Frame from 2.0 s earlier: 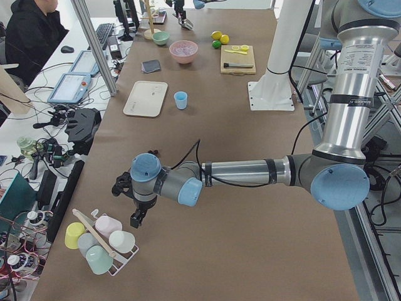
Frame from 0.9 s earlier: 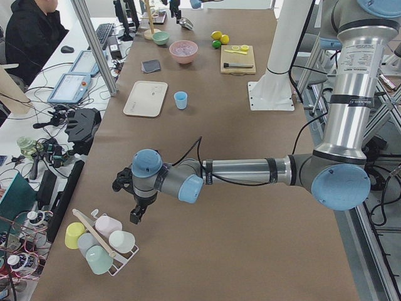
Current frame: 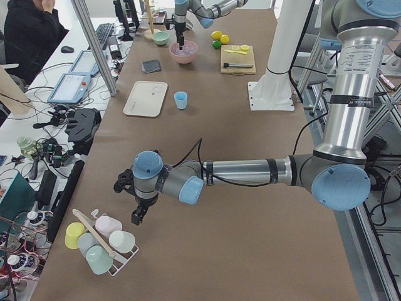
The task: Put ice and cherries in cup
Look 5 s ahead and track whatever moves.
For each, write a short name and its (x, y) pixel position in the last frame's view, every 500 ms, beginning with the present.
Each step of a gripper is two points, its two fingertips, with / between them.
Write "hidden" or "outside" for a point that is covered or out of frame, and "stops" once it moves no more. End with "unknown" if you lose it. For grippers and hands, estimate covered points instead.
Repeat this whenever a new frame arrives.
robot's left gripper: (140, 221)/(152, 202) (140, 221)/(153, 202) (141, 221)/(153, 201) (138, 208)/(149, 190) (140, 204)/(152, 187) (141, 203)/(152, 186) (138, 199)/(150, 182) stops
robot's right gripper: (181, 51)/(178, 45) (186, 53)/(183, 46) (187, 53)/(185, 46) (189, 52)/(187, 44) (189, 50)/(187, 43) (191, 52)/(190, 45) (193, 52)/(192, 46) (193, 52)/(192, 47) stops

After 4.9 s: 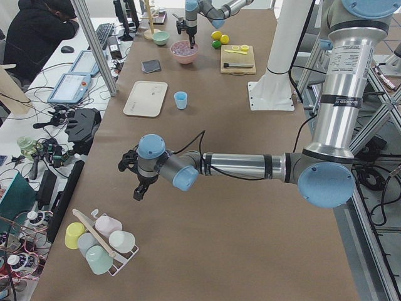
robot's right gripper: (191, 50)/(191, 49) (189, 52)/(188, 47) (189, 54)/(188, 46) (189, 55)/(188, 47) (189, 54)/(187, 47) (189, 54)/(187, 48) (188, 52)/(188, 50) (188, 52)/(188, 50) (188, 52)/(188, 50) (188, 48)/(188, 46) (183, 47)/(183, 44)

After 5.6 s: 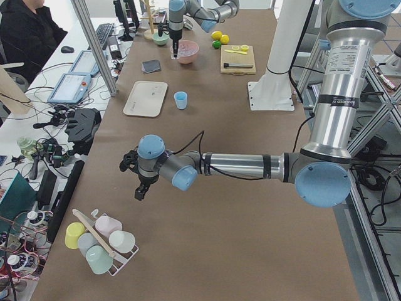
clear ice cube: (175, 56) (178, 69) (180, 81) (182, 90) hidden hidden hidden hidden hidden hidden hidden
robot's right gripper: (174, 59)/(174, 57) (169, 79)/(169, 77) (176, 88)/(176, 85) (180, 92)/(180, 90) (179, 95)/(179, 92) (178, 95)/(178, 92) (175, 94)/(176, 86) (170, 62)/(170, 53) (184, 44)/(181, 36) (190, 50)/(187, 43) (192, 52)/(189, 45)

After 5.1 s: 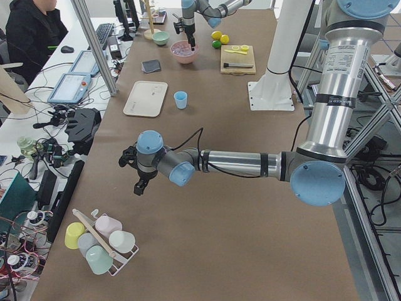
clear ice cube: (193, 51) (193, 51) (193, 51) (193, 51) (193, 51) (193, 51) (192, 49) (185, 46) (174, 51) (171, 71) (172, 84)
robot's left gripper: (141, 193)/(152, 176) (140, 192)/(151, 175) (140, 191)/(150, 175) (140, 191)/(151, 175) (140, 192)/(151, 175) (140, 192)/(151, 176) (140, 193)/(151, 176) (141, 189)/(151, 173) (145, 173)/(154, 158) (147, 158)/(155, 145) (148, 155)/(157, 141)
robot's right gripper: (193, 52)/(190, 45) (195, 53)/(193, 47) (196, 53)/(194, 48) (196, 53)/(194, 49) (196, 53)/(194, 50) (196, 53)/(194, 51) (194, 52)/(193, 50) (185, 45)/(184, 44) (170, 52)/(171, 50) (165, 72)/(166, 70) (173, 89)/(173, 86)

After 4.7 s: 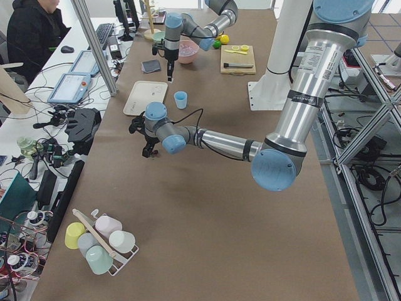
dark red cherries: (154, 153) (154, 153) (154, 153) (154, 153) (154, 153) (154, 153) (153, 153) (152, 153) (156, 138) (162, 117) (169, 95)
clear ice cube: (170, 81) (174, 87) (178, 93) (181, 97) hidden hidden hidden hidden hidden hidden hidden
robot's left gripper: (147, 156)/(156, 143) (148, 154)/(157, 141) (149, 153)/(157, 140) (147, 152)/(155, 139) (148, 154)/(156, 143) (149, 158)/(157, 148) (151, 158)/(155, 151) (151, 156)/(153, 153) (148, 151)/(149, 149) (149, 121)/(150, 119) (165, 93)/(166, 91)
robot's right gripper: (168, 81)/(169, 79) (175, 94)/(175, 91) (178, 98)/(178, 96) (178, 91)/(178, 83) (179, 45)/(178, 38) (186, 20)/(183, 14) (188, 3)/outside outside (191, 3)/outside (189, 3)/outside (188, 5)/(183, 1)

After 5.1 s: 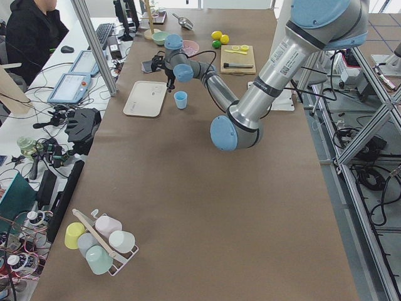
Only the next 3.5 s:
dark red cherries: (170, 89) (179, 90) (181, 97) hidden hidden hidden (181, 98) (181, 98)
robot's left gripper: (171, 89)/(172, 87) (179, 90)/(180, 88) (180, 93)/(182, 89) (169, 104)/(174, 93) (138, 146)/(147, 133) (130, 174)/(140, 156) (129, 180)/(138, 161) (124, 179)/(133, 159)

